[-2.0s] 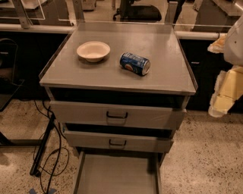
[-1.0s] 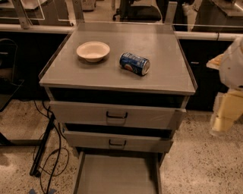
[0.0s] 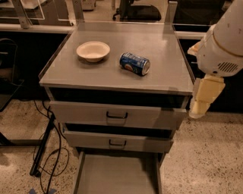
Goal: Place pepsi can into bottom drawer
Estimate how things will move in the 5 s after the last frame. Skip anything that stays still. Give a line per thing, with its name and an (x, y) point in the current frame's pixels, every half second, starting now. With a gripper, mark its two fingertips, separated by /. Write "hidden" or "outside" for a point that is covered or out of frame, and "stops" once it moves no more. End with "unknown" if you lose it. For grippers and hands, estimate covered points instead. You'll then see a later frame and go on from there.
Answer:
robot gripper with yellow fingers: (194, 116)/(189, 52) (180, 101)/(184, 41) (174, 95)/(184, 38) (163, 97)/(173, 41) (150, 106)/(164, 49) (145, 103)/(161, 49) (145, 94)/(162, 44) (139, 87)/(154, 37) (134, 79)/(148, 31) (134, 79)/(148, 34) (134, 81)/(148, 38)

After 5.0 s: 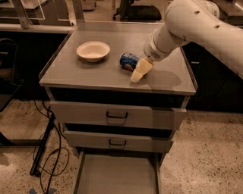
blue pepsi can: (135, 64) (135, 64) (135, 64) (135, 63) (135, 63) (136, 62) (140, 58) (145, 60) (153, 71) (158, 86) (159, 90)
robot gripper with yellow fingers: (134, 81)/(148, 38) (131, 79)/(145, 39) (130, 77)/(144, 40) (131, 72)/(142, 46) (133, 67)/(139, 52) (134, 67)/(140, 52) (138, 64)/(144, 48) (142, 66)/(149, 49) (149, 77)/(157, 58) (153, 92)/(161, 73) (154, 97)/(162, 78)

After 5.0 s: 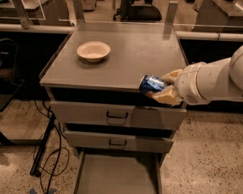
blue pepsi can: (159, 90) (154, 101) (146, 118) (140, 133) (136, 143) (132, 152) (129, 160) (128, 165) (127, 167) (126, 170) (127, 171)
robot gripper with yellow fingers: (154, 97)/(162, 78) (149, 107)/(157, 89) (143, 124)/(150, 108) (137, 139)/(144, 123) (133, 149)/(140, 133) (130, 158)/(136, 143) (126, 167)/(132, 152) (125, 171)/(130, 157) (124, 173)/(130, 160) (124, 175)/(130, 162) (124, 176)/(130, 164)

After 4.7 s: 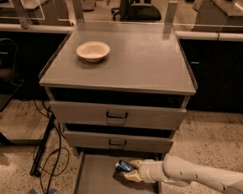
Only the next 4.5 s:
blue pepsi can: (126, 170) (127, 172) (127, 173) (126, 174) (126, 174) (125, 175) (126, 175) (126, 175) (125, 177) (125, 179)
robot gripper with yellow fingers: (124, 175)/(130, 163) (124, 176)/(130, 164) (124, 177)/(130, 165) (124, 177)/(130, 166) (124, 178)/(130, 167) (123, 177)/(129, 167) (124, 178)/(129, 168) (124, 178)/(129, 169) (123, 180)/(130, 168) (122, 182)/(130, 167)

